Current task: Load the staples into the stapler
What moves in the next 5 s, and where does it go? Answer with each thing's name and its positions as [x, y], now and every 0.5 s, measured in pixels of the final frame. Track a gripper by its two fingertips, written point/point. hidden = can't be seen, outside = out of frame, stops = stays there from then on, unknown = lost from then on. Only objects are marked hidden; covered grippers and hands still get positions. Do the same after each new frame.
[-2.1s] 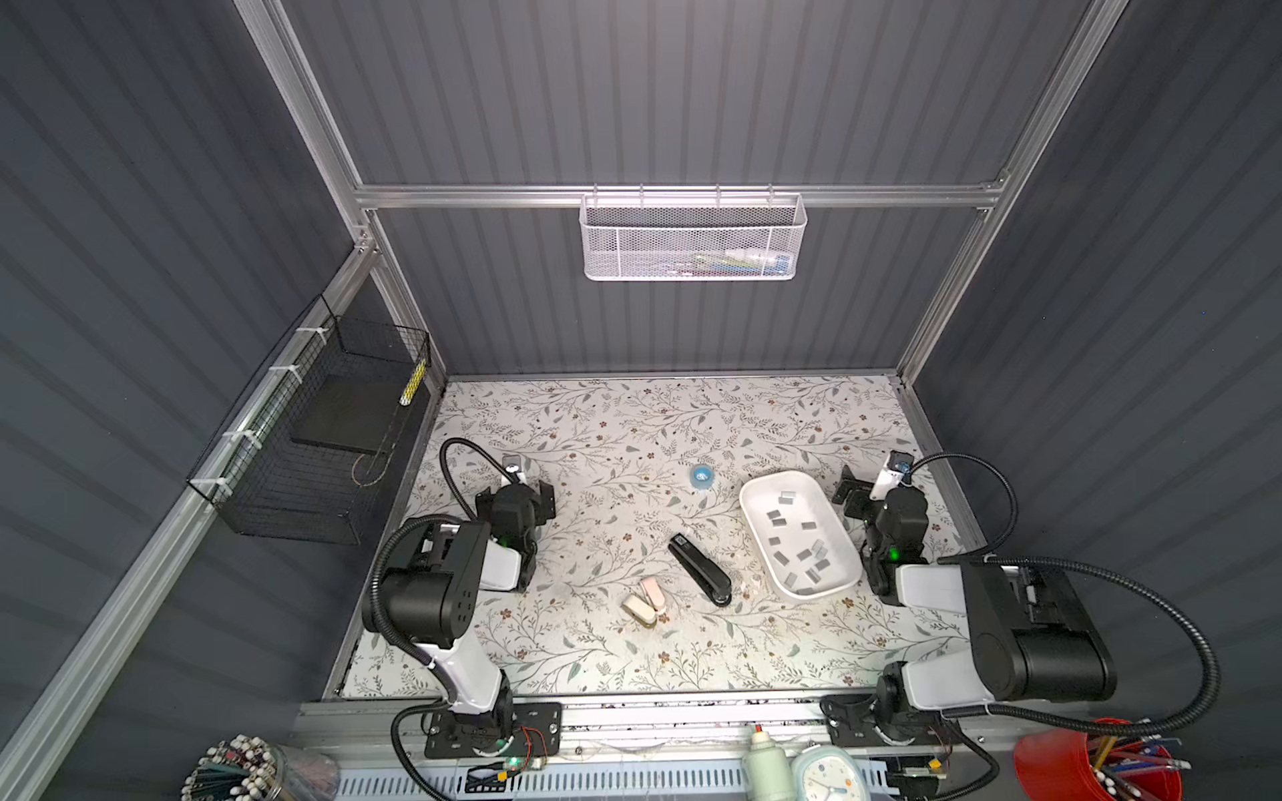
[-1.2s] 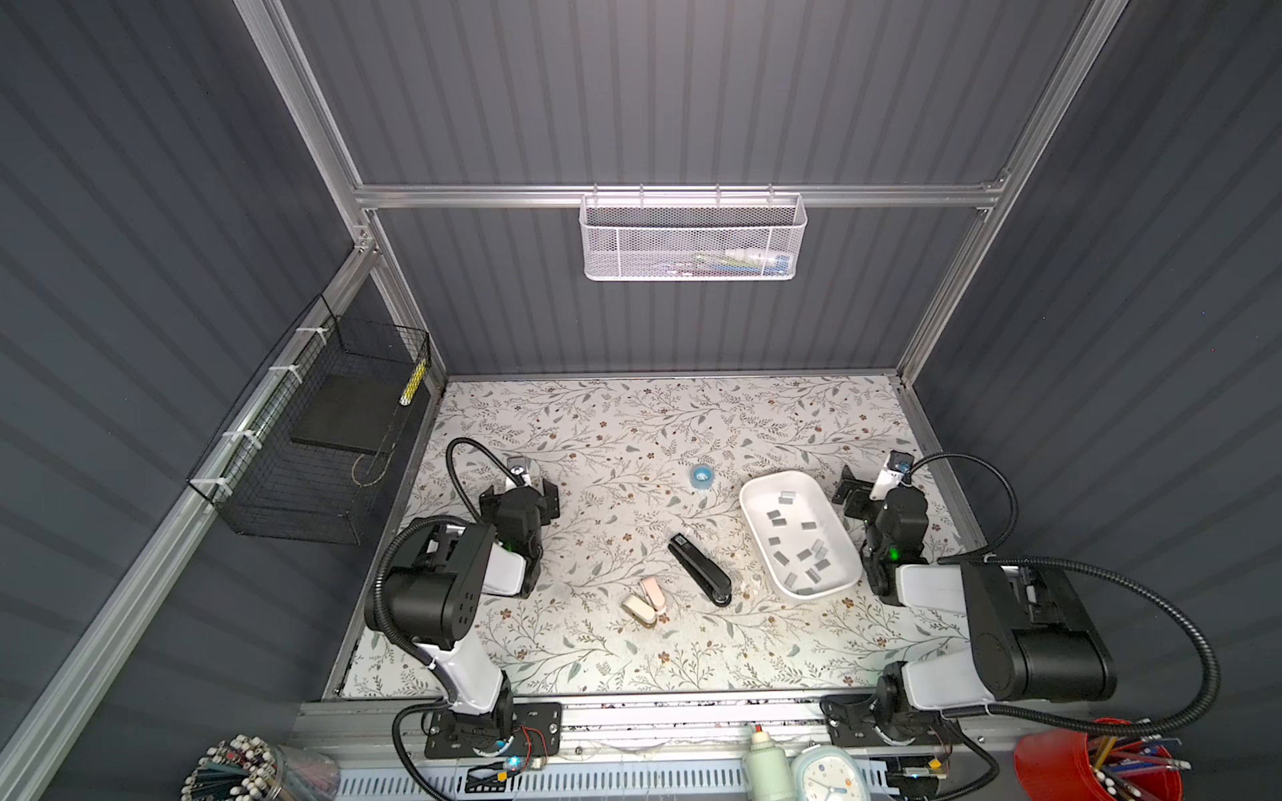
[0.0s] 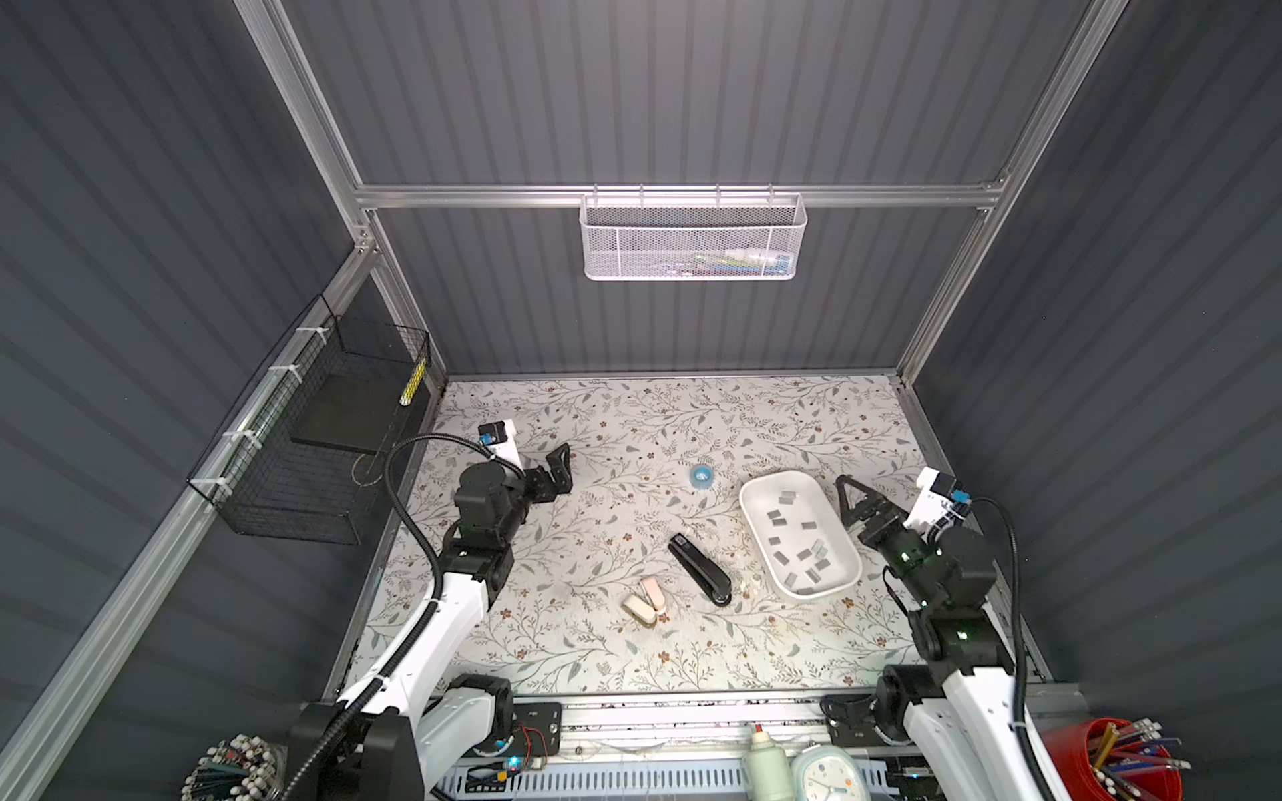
black stapler: [699, 569] [699, 569] [699, 569] [699, 569] [699, 569] [699, 569] [699, 569] [701, 571] [699, 571] [671, 515] [665, 509]
robot's left gripper: [517, 453]/[565, 446] [506, 443]/[554, 431] [541, 422]/[586, 424] [658, 458]/[669, 489] [711, 548]/[702, 577] [724, 561]/[713, 587] [725, 564]/[713, 588] [724, 572]/[713, 593] [723, 570]/[716, 583] [688, 485]/[694, 500] [665, 489]/[675, 501]
robot's right gripper: [839, 479]/[864, 495] [826, 484]/[831, 491] [815, 498]/[820, 497] [803, 491]/[828, 498] [821, 491]/[854, 498] [823, 492]/[856, 498] [821, 494]/[855, 500] [821, 494]/[854, 500] [822, 493]/[856, 500] [823, 475]/[855, 489] [810, 456]/[826, 480]

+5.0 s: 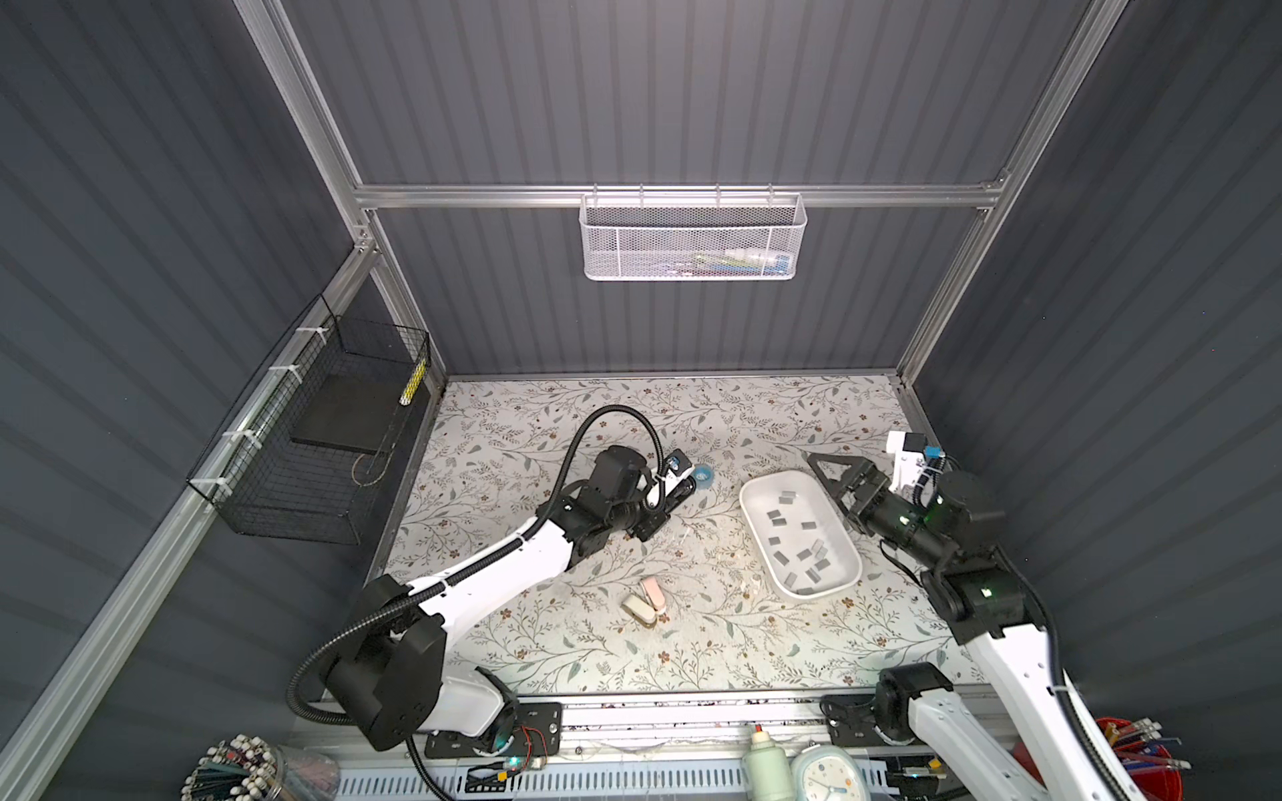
robot's right gripper: [810, 456]/[826, 480] [770, 466]/[792, 471] [716, 490]/[735, 492] [701, 493]/[716, 495] [700, 494]/[713, 496] [696, 498]/[708, 500] [697, 500]/[700, 500] [696, 501]/[699, 502] [695, 503]/[698, 503] [697, 503]/[699, 503] [714, 494]/[717, 495]

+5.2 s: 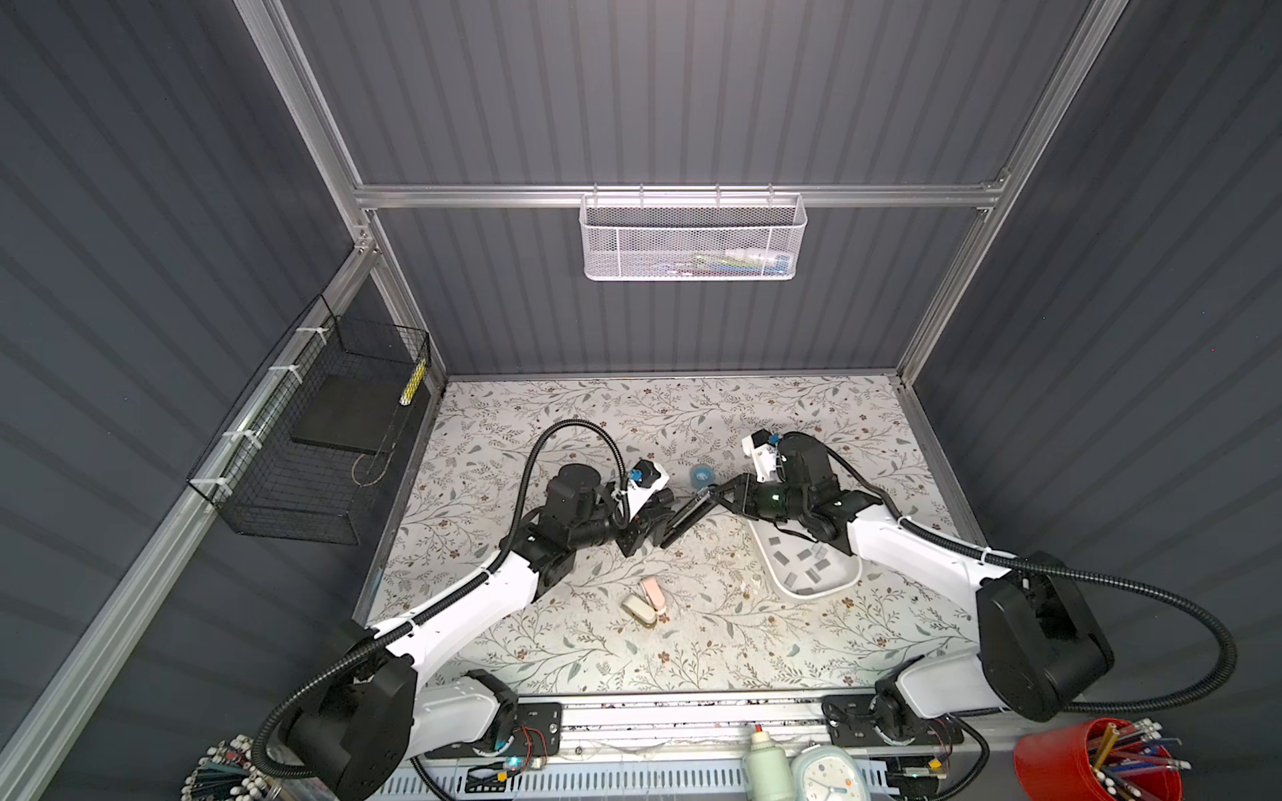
black stapler: [675, 521] [684, 525] [690, 530] [697, 539] [703, 551] [701, 553] [697, 556] [694, 560] [685, 554] [685, 549] [680, 538]
robot's left gripper: [666, 501]/[674, 514] [688, 501]/[693, 516] [691, 511]/[696, 525] [701, 522]/[704, 537] [709, 538]/[710, 554] [709, 539]/[710, 556] [707, 543]/[707, 560] [708, 546]/[707, 562] [700, 534]/[700, 552] [706, 522]/[707, 540] [693, 500]/[694, 517]
robot's right gripper: [714, 495]/[717, 496] [723, 479]/[743, 481] [746, 524]/[759, 505] [722, 545]/[727, 524] [720, 548]/[725, 529] [718, 549]/[722, 532] [714, 551]/[717, 536] [709, 556]/[711, 541] stops

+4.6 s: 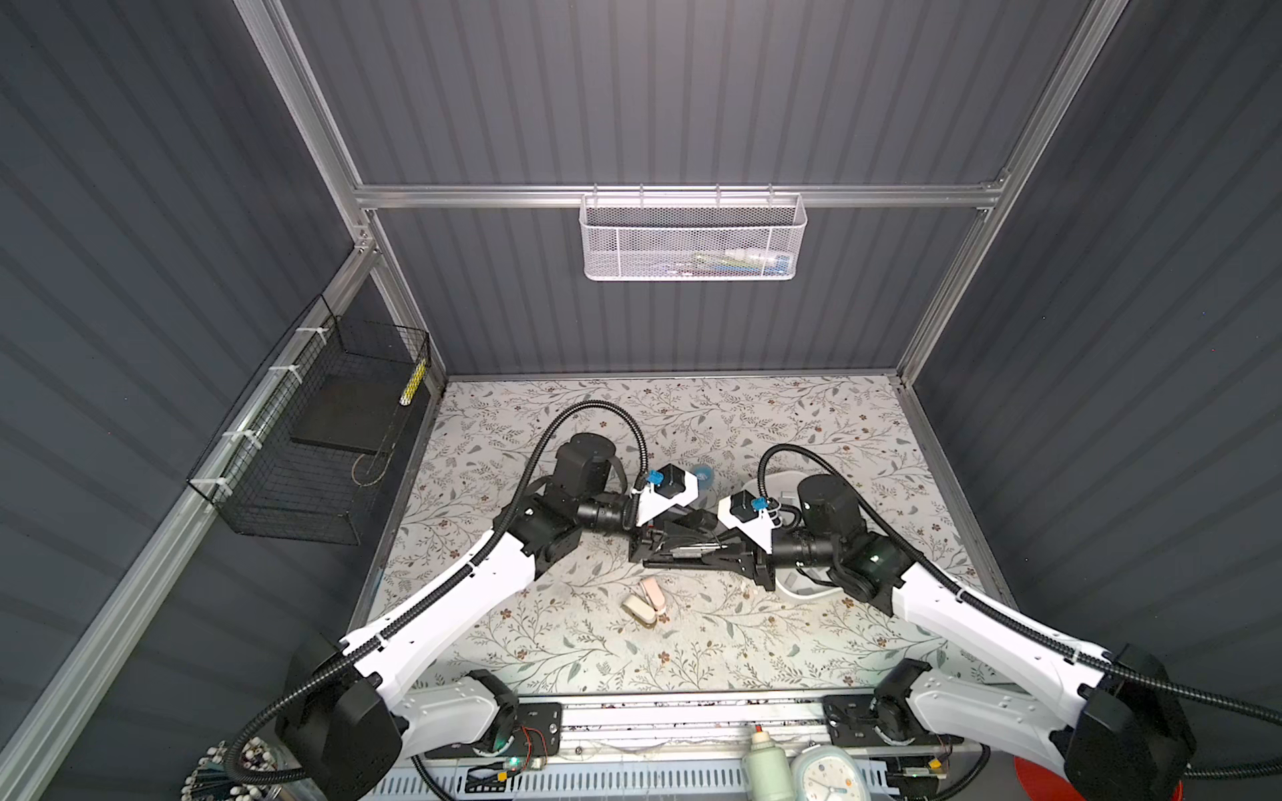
black stapler: [685, 549] [678, 535] [683, 528] [690, 525] [701, 525] [703, 514] [702, 521] [689, 533] [675, 532] [674, 521] [677, 511]
robot's left gripper: [706, 521]/[707, 539] [689, 495]/[691, 513] [658, 472]/[660, 488] [638, 474]/[640, 489] [639, 472]/[640, 486] [586, 437]/[611, 462] [579, 444]/[608, 464] stops
robot's right gripper: [704, 556]/[705, 547] [703, 547]/[704, 538] [716, 540]/[717, 532] [732, 541]/[733, 533] [744, 543]/[746, 534] [753, 534]/[757, 526] [728, 548]/[733, 540] [719, 543]/[724, 537] [686, 554]/[692, 548] [696, 532]/[703, 527] [694, 532]/[701, 528]

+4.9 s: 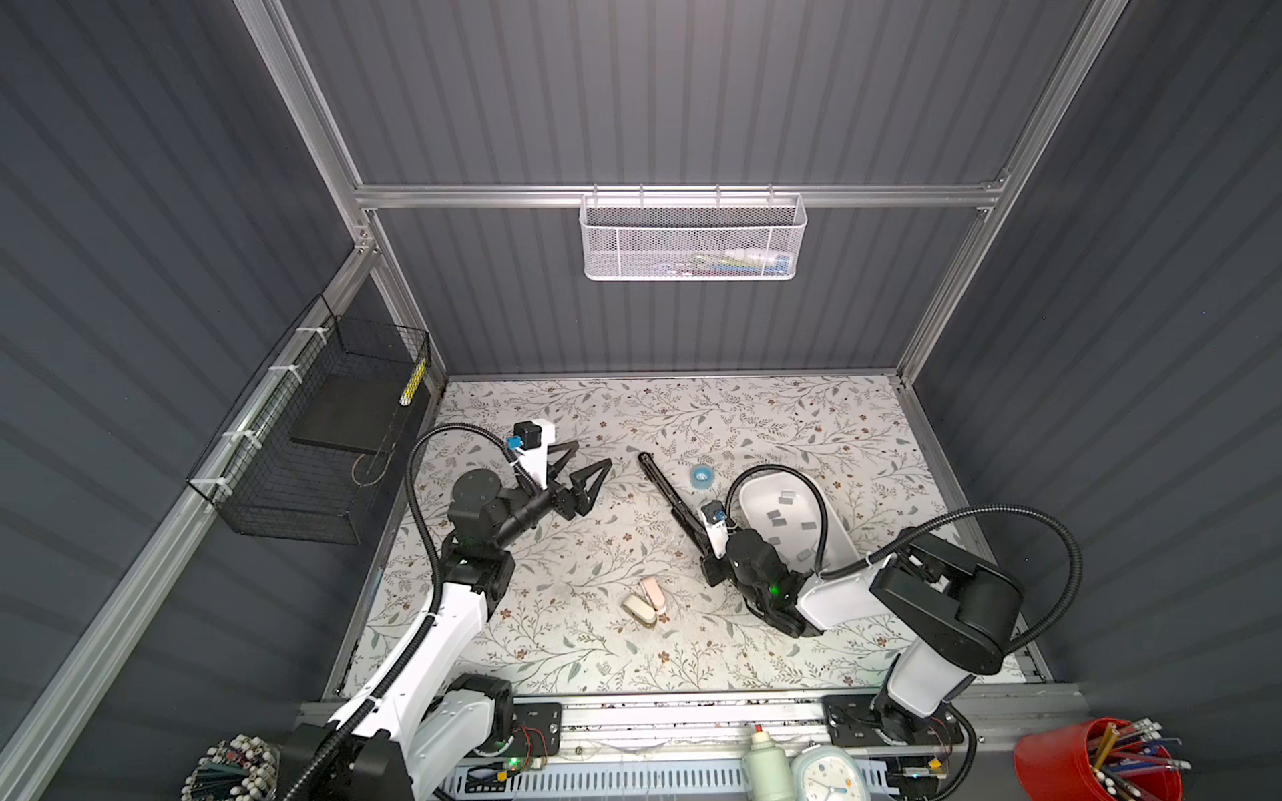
robot's left gripper: [578, 444]/[609, 461] [570, 445]/[608, 461] [542, 430]/[590, 439] [530, 433]/[579, 432] [553, 435]/[591, 443] [594, 364]/[636, 391] [630, 465]/[635, 504] [668, 551]/[651, 581] [668, 584]/[647, 607] stops
robot's right gripper: [697, 534]/[703, 530] [682, 532]/[703, 520] [678, 499]/[721, 474] [729, 469]/[778, 455] [738, 477]/[785, 467] [743, 474]/[791, 465] [741, 475]/[789, 467] [745, 472]/[793, 465] [761, 468]/[808, 467] stops

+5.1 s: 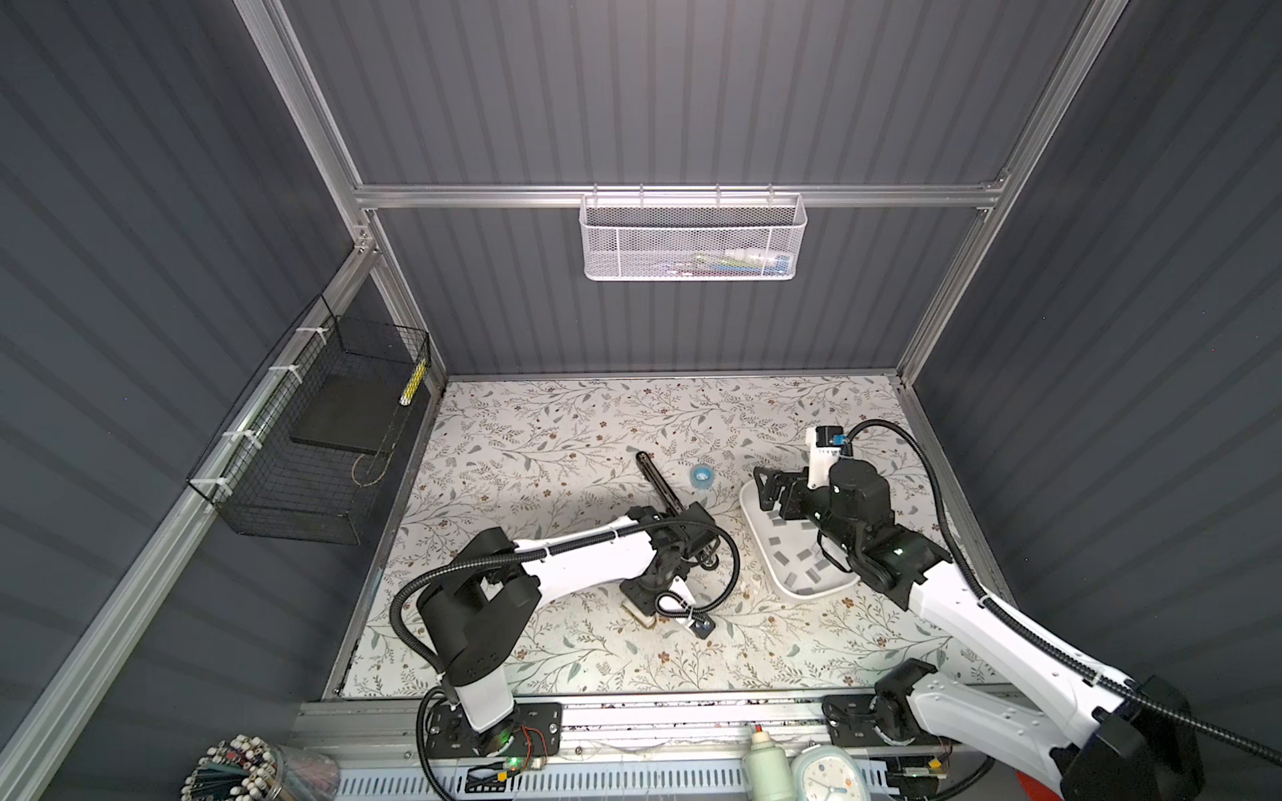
small pink stapler: hidden hidden hidden hidden hidden hidden [677, 527] [676, 528] [673, 531] [662, 528] [651, 525]
robot's left gripper: [664, 588]/[647, 605] [662, 593]/[653, 602] [700, 496]/[698, 510] [689, 462]/[697, 473] [662, 509]/[670, 520] [672, 507]/[679, 519] [674, 512]/[681, 524] [668, 515]/[675, 526] [667, 515]/[674, 527] [652, 507]/[661, 518] [644, 498]/[653, 509]
robot's right gripper: [756, 470]/[803, 470] [756, 470]/[803, 470] [773, 468]/[817, 474] [767, 466]/[804, 470] [739, 481]/[756, 479] [695, 503]/[712, 495] [682, 507]/[699, 499] [679, 505]/[697, 498] [679, 504]/[697, 498] [669, 509]/[688, 502] [656, 528]/[673, 519]

